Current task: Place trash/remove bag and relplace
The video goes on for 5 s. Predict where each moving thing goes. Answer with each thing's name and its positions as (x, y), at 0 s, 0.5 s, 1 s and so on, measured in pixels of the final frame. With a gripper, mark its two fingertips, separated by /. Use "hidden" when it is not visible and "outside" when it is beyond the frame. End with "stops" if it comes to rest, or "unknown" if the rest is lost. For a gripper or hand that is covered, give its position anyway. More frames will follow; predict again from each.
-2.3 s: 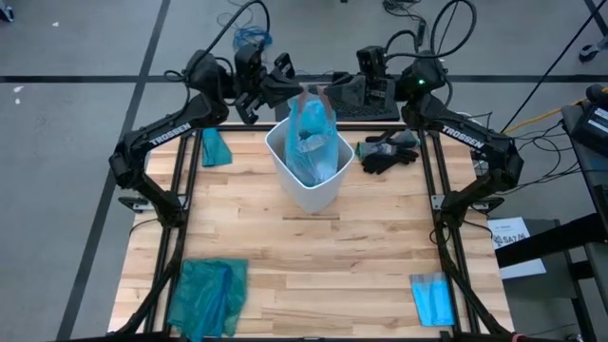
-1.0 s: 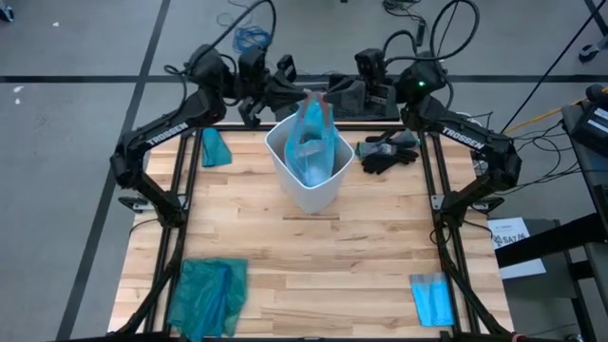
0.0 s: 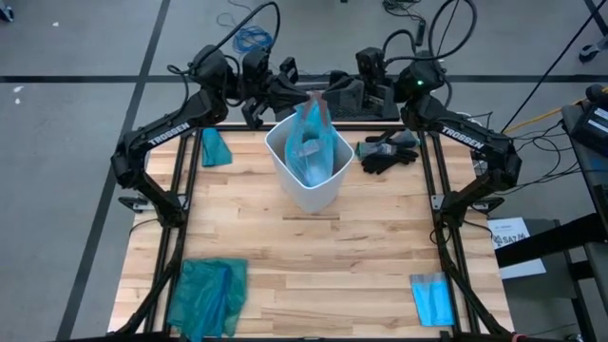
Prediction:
robot's left gripper: (309, 98)/(309, 98) (309, 97)/(309, 97) (309, 97)/(309, 97) (311, 99)/(311, 99) (311, 97)/(311, 97) (312, 93)/(312, 93) (314, 91)/(314, 91) (314, 90)/(314, 90) (315, 97)/(315, 97) (309, 102)/(304, 108) (312, 115)/(302, 124)
robot's right gripper: (323, 94)/(323, 94) (323, 93)/(323, 93) (320, 95)/(320, 95) (320, 95)/(320, 95) (320, 99)/(317, 96) (318, 107)/(315, 103) (315, 102)/(312, 98) (314, 103)/(312, 100) (318, 97)/(318, 97) stops

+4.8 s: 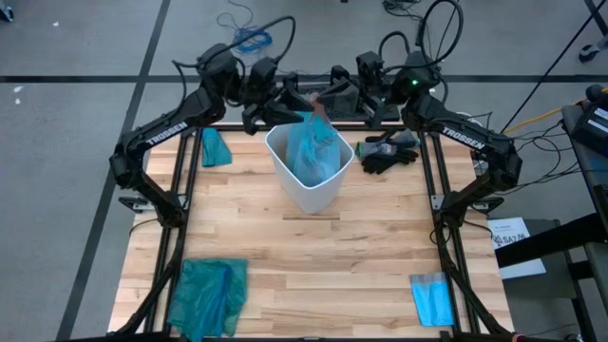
blue trash bag with pink drawstrings: (313, 151) (314, 151) (314, 150) (314, 149) (315, 149) (316, 148) (316, 148) (286, 147) (249, 146) (213, 145) (238, 139)
robot's left gripper: (312, 112)/(302, 121) (316, 112)/(309, 122) (315, 104)/(310, 116) (322, 111)/(317, 125) (327, 109)/(324, 123) (330, 101)/(327, 116) (334, 100)/(333, 107) (316, 86)/(316, 86) (249, 60)/(249, 60) (149, 61)/(149, 61) (183, 78)/(183, 78)
robot's right gripper: (319, 97)/(319, 97) (319, 96)/(319, 96) (322, 90)/(322, 90) (322, 90)/(322, 90) (322, 90)/(322, 90) (322, 90)/(322, 90) (320, 94)/(320, 94) (339, 85)/(334, 81) (327, 97)/(322, 91) (326, 117)/(329, 112) (327, 143)/(331, 137)

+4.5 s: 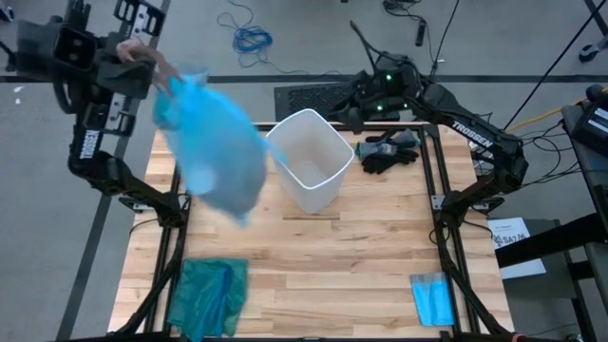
blue trash bag with pink drawstrings: (213, 145) (238, 139) (262, 132) (229, 154) (217, 162) (220, 162) (223, 162) (257, 154) (241, 163) (241, 171) (250, 168)
white plastic bin: (310, 161) (315, 159) (320, 156) (315, 158) (315, 153) (319, 145) (322, 136) stops
robot's left gripper: (149, 61)/(149, 61) (183, 78)/(183, 78) (194, 85)/(194, 85) (199, 88)/(199, 88) (204, 91)/(204, 91) (205, 91)/(205, 91) (207, 93)/(207, 93) (219, 100)/(219, 100) (221, 108)/(221, 108) (223, 121)/(223, 121) (225, 125)/(225, 125)
robot's right gripper: (326, 117)/(329, 112) (327, 143)/(331, 137) (322, 150)/(322, 149) (327, 160)/(327, 160) (350, 161)/(350, 161) (346, 141)/(346, 141) (332, 132)/(332, 132) (328, 131)/(328, 131) (321, 123)/(321, 123) (307, 128)/(307, 128) (302, 132)/(302, 132)

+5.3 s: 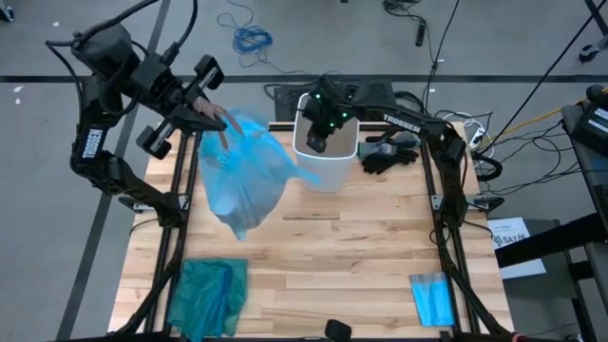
blue trash bag with pink drawstrings: (245, 170) (247, 173) (250, 170) (253, 168) (257, 165) (249, 165) (255, 160) (261, 159) (263, 162) stops
white plastic bin: (326, 142) (331, 139) (339, 141) (348, 143) (357, 145) (352, 146) stops
robot's left gripper: (224, 126)/(224, 126) (224, 126)/(224, 126) (224, 128)/(224, 128) (226, 129)/(226, 129) (229, 127)/(229, 127) (233, 118)/(233, 118) (236, 87)/(236, 87) (250, 87)/(250, 87) (243, 101)/(243, 101) (239, 107)/(239, 107) (238, 110)/(238, 110)
robot's right gripper: (308, 136)/(308, 136) (337, 152)/(337, 152) (349, 152)/(349, 152) (354, 152)/(354, 152) (365, 146)/(365, 146) (359, 135)/(359, 135) (368, 112)/(368, 112) (339, 139)/(339, 139) (314, 123)/(314, 123) (300, 138)/(299, 133) (302, 143)/(295, 120)

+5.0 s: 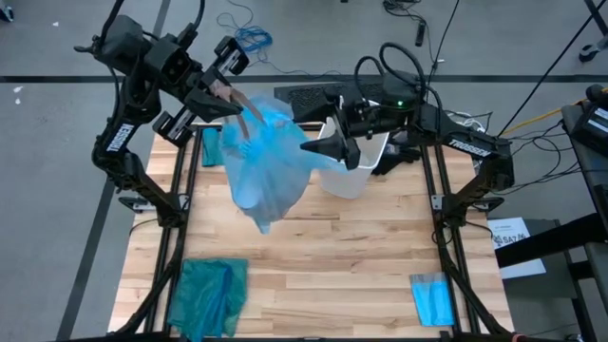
blue trash bag with pink drawstrings: (267, 160) (260, 164) (272, 163) (277, 165) (271, 170) (263, 174) (263, 176) (275, 163) (280, 148) (274, 136) (268, 124)
robot's left gripper: (238, 110)/(238, 110) (230, 106)/(230, 106) (249, 108)/(249, 108) (247, 113)/(247, 113) (252, 112)/(252, 112) (235, 96)/(235, 96) (227, 111)/(227, 111) (262, 84)/(262, 84) (271, 69)/(271, 69) (259, 59)/(259, 59) (257, 40)/(257, 40)
robot's right gripper: (302, 143)/(295, 120) (287, 144)/(282, 119) (286, 145)/(279, 119) (298, 160)/(285, 135) (295, 160)/(281, 135) (268, 171)/(260, 148) (274, 159)/(266, 134) (282, 144)/(281, 117) (269, 128)/(275, 100) (274, 113)/(287, 87) (272, 117)/(284, 90)

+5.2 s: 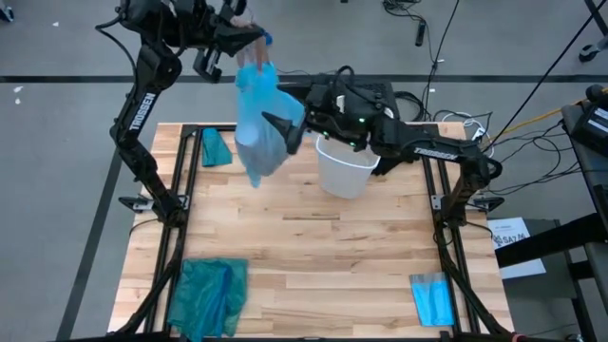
blue trash bag with pink drawstrings: (266, 120) (269, 115) (258, 127) (258, 122) (258, 112) (264, 118) (266, 141) (250, 152) (250, 165) stops
robot's left gripper: (261, 33)/(261, 33) (253, 41)/(253, 41) (247, 49)/(247, 49) (239, 28)/(239, 28) (248, 29)/(248, 29) (257, 43)/(257, 43) (278, 83)/(278, 83) (230, 99)/(230, 99) (229, 142)/(229, 142) (219, 148)/(219, 148) (218, 145)/(222, 146)
robot's right gripper: (265, 111)/(280, 86) (255, 105)/(269, 86) (254, 114)/(266, 92) (257, 136)/(267, 113) (269, 131)/(279, 106) (288, 120)/(300, 96) (292, 122)/(305, 98) (294, 121)/(307, 98) (295, 128)/(308, 106) stops

